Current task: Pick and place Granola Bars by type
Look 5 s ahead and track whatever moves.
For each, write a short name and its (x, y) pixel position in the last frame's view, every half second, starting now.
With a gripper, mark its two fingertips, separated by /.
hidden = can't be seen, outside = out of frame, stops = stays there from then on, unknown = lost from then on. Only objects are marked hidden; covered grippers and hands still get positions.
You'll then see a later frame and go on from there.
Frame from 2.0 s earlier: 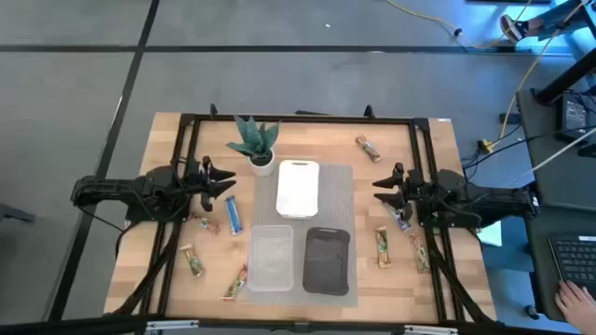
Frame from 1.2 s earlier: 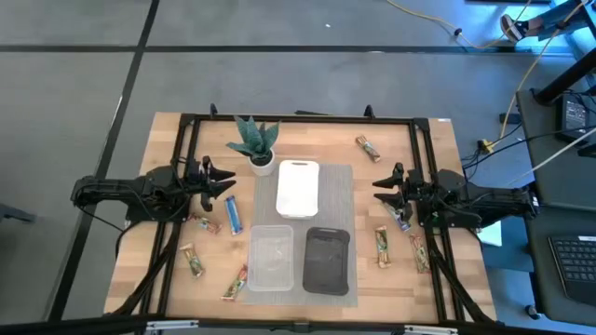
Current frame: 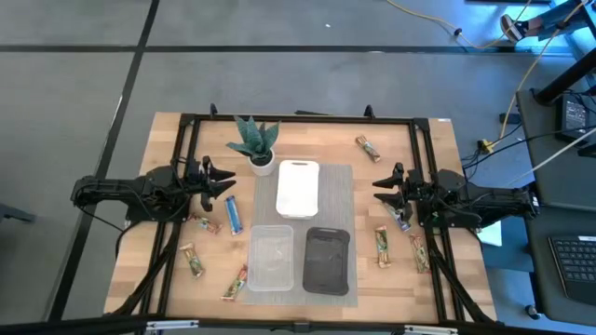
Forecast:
robot's left gripper: (236, 175)/(236, 182) (236, 175)/(236, 182) (236, 175)/(236, 182) (236, 174)/(236, 180) (235, 171)/(236, 180) (234, 169)/(234, 179) (232, 158)/(237, 171) (237, 149)/(243, 166) (233, 180)/(242, 195) (206, 212)/(222, 219) (213, 216)/(229, 215)
robot's right gripper: (374, 195)/(373, 184) (374, 195)/(373, 184) (374, 188)/(374, 178) (374, 187)/(374, 178) (374, 184)/(374, 175) (374, 181)/(375, 172) stops

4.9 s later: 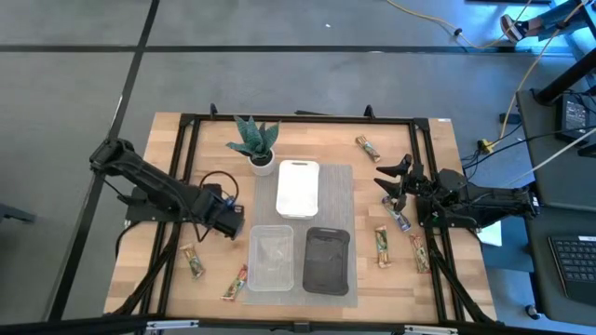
blue granola bar: (234, 215) (234, 215) (234, 215) (233, 215) (233, 215) hidden (238, 202) (263, 190) (276, 188) (288, 188) (299, 188)
robot's left gripper: (210, 215)/(227, 216) (227, 214)/(241, 210) (223, 215)/(238, 212) (225, 214)/(234, 212) (226, 214)/(234, 212) (230, 202)/(238, 201) (232, 197)/(238, 196) (262, 186)/(265, 188) (291, 174)/(293, 180) (302, 173)/(306, 177) (300, 185)/(304, 189)

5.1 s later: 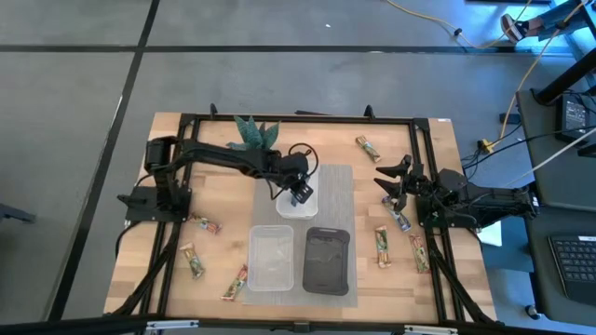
robot's left gripper: (300, 185)/(304, 189) (299, 182)/(305, 187) (302, 165)/(307, 171) (297, 158)/(301, 167) (291, 162)/(294, 172) (291, 162)/(294, 172) (291, 162)/(294, 172) (291, 162)/(294, 172) (290, 167)/(293, 177) stops
robot's right gripper: (374, 179)/(376, 169) (377, 177)/(378, 167) (383, 175)/(384, 166) (386, 200)/(394, 194) (383, 230)/(393, 226) (380, 239)/(391, 234) (374, 244)/(386, 239) (374, 244)/(388, 238) (374, 242)/(388, 238) (374, 244)/(386, 240) (376, 243)/(383, 240)

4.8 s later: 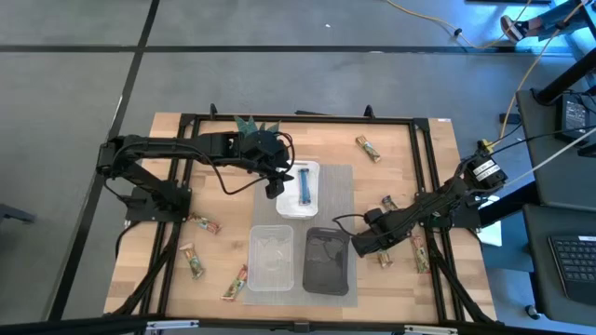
green and gold granola bar: (382, 248) (382, 248) (376, 249) (363, 252) (341, 255) (331, 255) (326, 258) (325, 260) stops
robot's left gripper: (290, 168)/(293, 178) (290, 168)/(293, 178) (289, 169)/(291, 179) (278, 174)/(280, 183) (276, 179)/(279, 188) (267, 203)/(270, 213) (254, 234)/(257, 244) (243, 242)/(247, 251) stops
robot's right gripper: (375, 243)/(383, 241) (376, 244)/(382, 241) (370, 245)/(376, 241) (356, 247)/(360, 244) (331, 250)/(330, 246) (322, 250)/(323, 243) (316, 255)/(320, 249) (317, 259)/(321, 253) stops

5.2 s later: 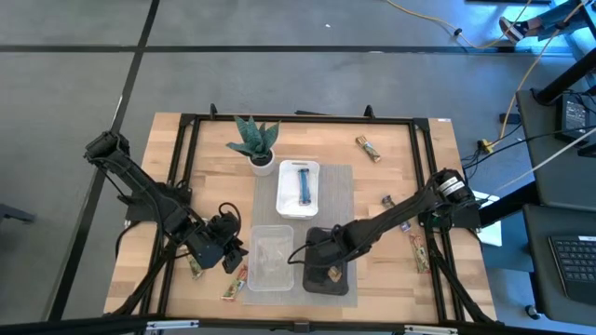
robot's left gripper: (243, 244)/(248, 253) (242, 242)/(248, 256) (234, 258)/(239, 274) (224, 277)/(233, 293) (230, 280)/(240, 294) (230, 281)/(239, 296) (232, 285)/(238, 294) (231, 286)/(235, 293) (224, 279)/(228, 286) (230, 271)/(234, 277) (223, 273)/(231, 283)
robot's right gripper: (315, 264)/(322, 252) (338, 266)/(343, 250) (354, 250)/(362, 234) stops

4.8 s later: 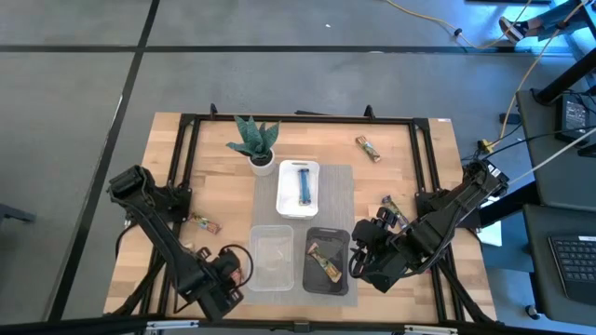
red granola bar: (232, 284) (232, 284) (232, 284) (232, 284) (229, 284) (233, 278) (254, 263) (265, 257) (274, 252) stops
robot's left gripper: (225, 274)/(230, 281) (223, 271)/(234, 283) (221, 275)/(232, 286) (224, 277)/(231, 284) (225, 279)/(229, 284) (226, 276)/(229, 281) (258, 263)/(261, 268) (274, 250)/(277, 254) (272, 251)/(276, 254) (271, 251)/(276, 256) (274, 238)/(280, 246)
robot's right gripper: (352, 249)/(360, 234) (352, 249)/(360, 234) (352, 249)/(359, 234) (352, 249)/(359, 234) (352, 249)/(359, 234) (352, 249)/(359, 234) (352, 249)/(359, 233) (351, 249)/(359, 234) (351, 249)/(359, 234) (350, 252)/(357, 237) (360, 237)/(370, 224)

